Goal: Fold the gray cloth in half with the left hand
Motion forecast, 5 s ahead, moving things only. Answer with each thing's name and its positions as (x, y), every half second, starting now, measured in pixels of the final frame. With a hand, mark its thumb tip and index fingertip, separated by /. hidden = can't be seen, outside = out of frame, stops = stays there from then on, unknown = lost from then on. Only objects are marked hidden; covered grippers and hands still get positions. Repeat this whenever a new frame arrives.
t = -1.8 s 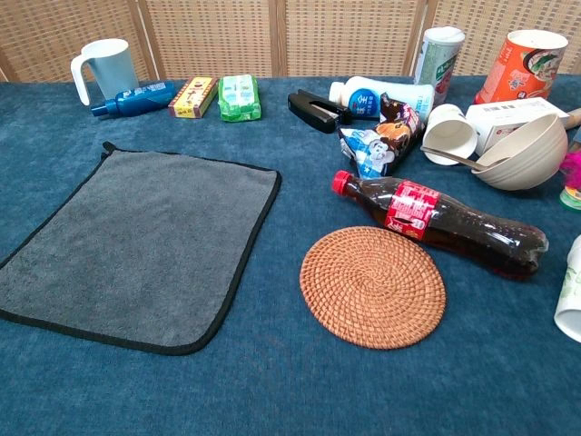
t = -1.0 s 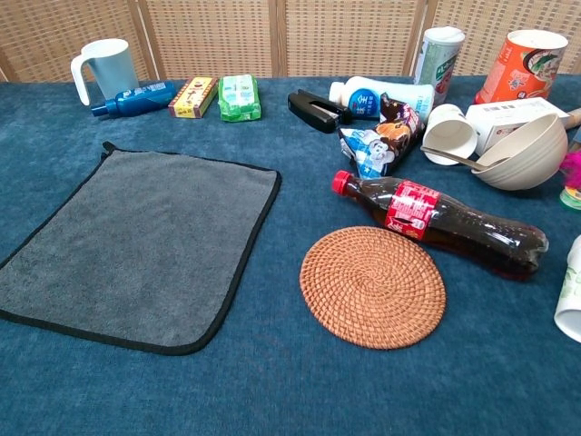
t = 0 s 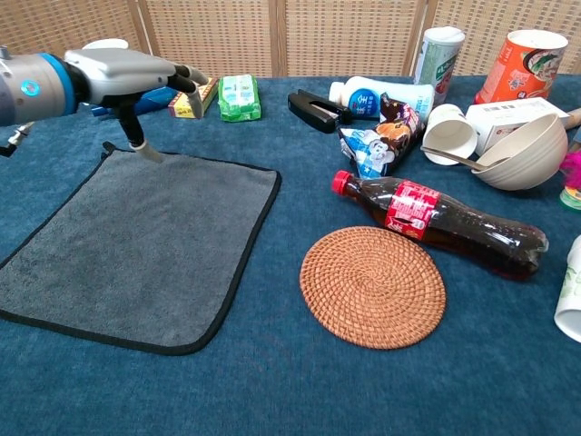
five-fingered robot hand: (161, 160)/(199, 116) (182, 167)/(210, 134) (190, 173)/(216, 143) (192, 173)/(213, 147) (188, 174)/(210, 150) (186, 177)/(206, 156) (185, 179)/(201, 159) (190, 168)/(198, 159) (194, 163)/(198, 159) (191, 166)/(195, 160) (185, 170)/(188, 164)

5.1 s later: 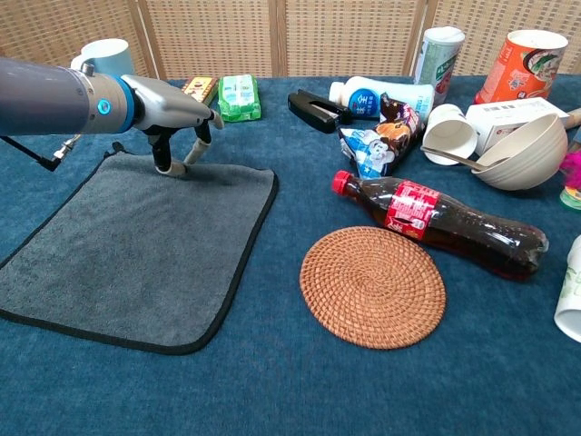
gray and blue cloth with black trim: (136, 248) (134, 250) (134, 252) (133, 254) (131, 257) (129, 262) (126, 268) (123, 274) (121, 276) stops
five-fingered robot hand: (183, 171)/(186, 164) (170, 183)/(173, 175) (155, 199)/(158, 191) (143, 211)/(147, 204) (135, 220)/(140, 213) (127, 229)/(132, 222) (118, 244)/(124, 236) (109, 262)/(115, 254) (98, 273)/(105, 266) (87, 286)/(94, 279) (79, 296)/(84, 289)

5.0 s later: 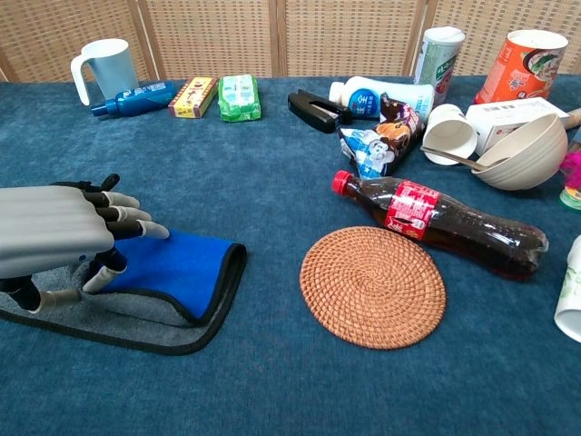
five-fingered robot hand: (79, 296)/(84, 289) (77, 299)/(115, 289) (78, 275)/(133, 256) (97, 193)/(140, 175) (114, 188)/(147, 176) (112, 198)/(132, 194) (102, 203)/(104, 200) (93, 203)/(95, 199) (78, 199)/(82, 197) (79, 190)/(98, 178) (85, 193)/(118, 171)

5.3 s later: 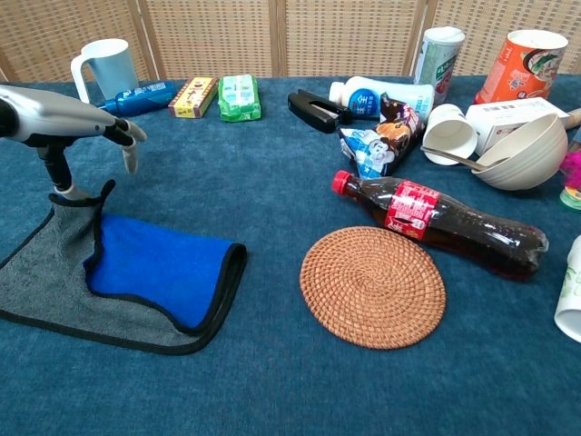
five-fingered robot hand: (90, 198)/(132, 172) (109, 206)/(121, 193) (65, 205)/(98, 189) (17, 215)/(83, 184) (16, 203)/(78, 167) (59, 182)/(113, 143) (83, 188)/(133, 154) (60, 217)/(115, 184) (29, 246)/(75, 222) (0, 259)/(19, 245) (16, 262)/(35, 245)

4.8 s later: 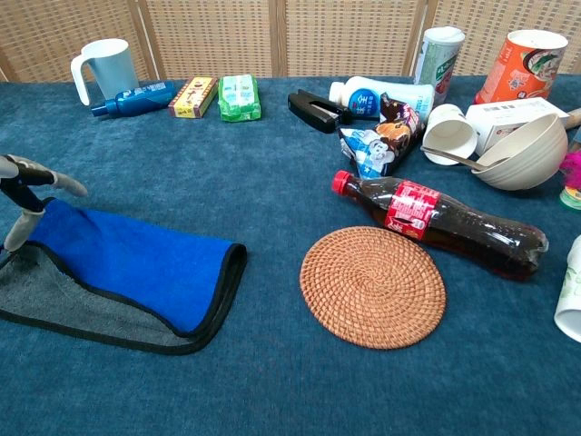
five-fingered robot hand: (0, 264)/(9, 249) (41, 260)/(73, 240) (89, 273)/(132, 253) (117, 306)/(157, 288) (115, 332)/(150, 315) (107, 345)/(139, 328) (88, 325)/(118, 308) (66, 282)/(94, 266) (42, 273)/(71, 255) (7, 285)/(38, 270) (0, 300)/(8, 288)

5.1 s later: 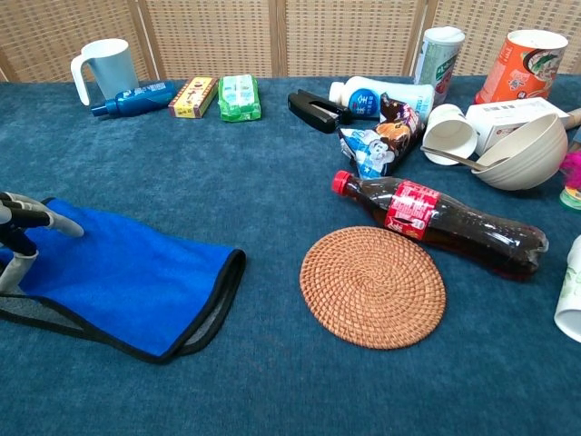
five-fingered robot hand: (0, 302)/(3, 292) (0, 290)/(29, 278) (0, 280)/(19, 264) (0, 282)/(0, 265) (0, 293)/(0, 277) (0, 294)/(0, 272) (0, 276)/(28, 232) (0, 260)/(67, 195) (0, 266)/(71, 203) (0, 279)/(67, 217) (0, 281)/(68, 218)

